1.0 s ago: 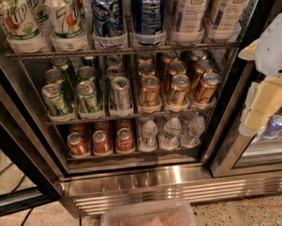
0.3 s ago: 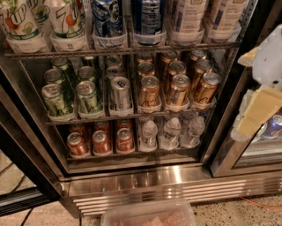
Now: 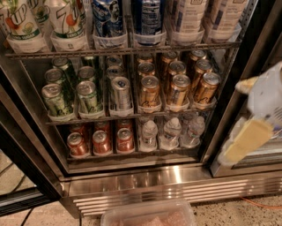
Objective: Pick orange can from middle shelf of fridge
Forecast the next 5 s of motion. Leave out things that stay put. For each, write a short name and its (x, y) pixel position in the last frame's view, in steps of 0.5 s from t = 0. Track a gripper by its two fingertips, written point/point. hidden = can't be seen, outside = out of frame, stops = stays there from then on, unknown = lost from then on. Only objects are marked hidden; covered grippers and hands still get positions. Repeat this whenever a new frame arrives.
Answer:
robot gripper with yellow fingers: (223, 162)/(236, 87) (201, 175)/(221, 106) (187, 166)/(215, 103) (184, 165)/(217, 106) (181, 158)/(218, 110) (176, 148)/(217, 114) (181, 132)/(209, 113) (178, 133)/(209, 113) (174, 130)/(205, 110) (174, 119)/(200, 103) (174, 110)/(195, 99)

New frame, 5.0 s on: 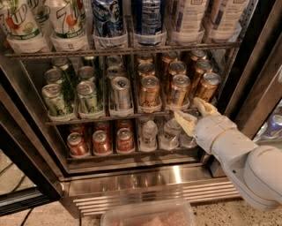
orange can: (178, 91) (178, 91) (178, 91) (178, 91) (177, 91) (177, 91) (177, 91) (179, 91) (188, 90) (192, 96) (191, 109)
orange can: (175, 79) (175, 79) (175, 79) (175, 79) (175, 79) (175, 79) (175, 79) (175, 80) (175, 83) (177, 89) (178, 91)
orange can: (168, 68) (168, 68) (168, 68) (168, 68) (168, 68) (168, 68) (168, 68) (168, 68) (169, 70) (171, 75) (172, 78)
robot gripper with yellow fingers: (174, 110)/(195, 99) (173, 108)/(195, 97) (172, 106)/(196, 96) (163, 94)/(190, 85) (163, 94)/(190, 85) (163, 94)/(189, 86) (163, 94)/(189, 86) (166, 93)/(192, 84) (173, 92)/(202, 82) (177, 100)/(208, 87) (176, 113)/(206, 97)

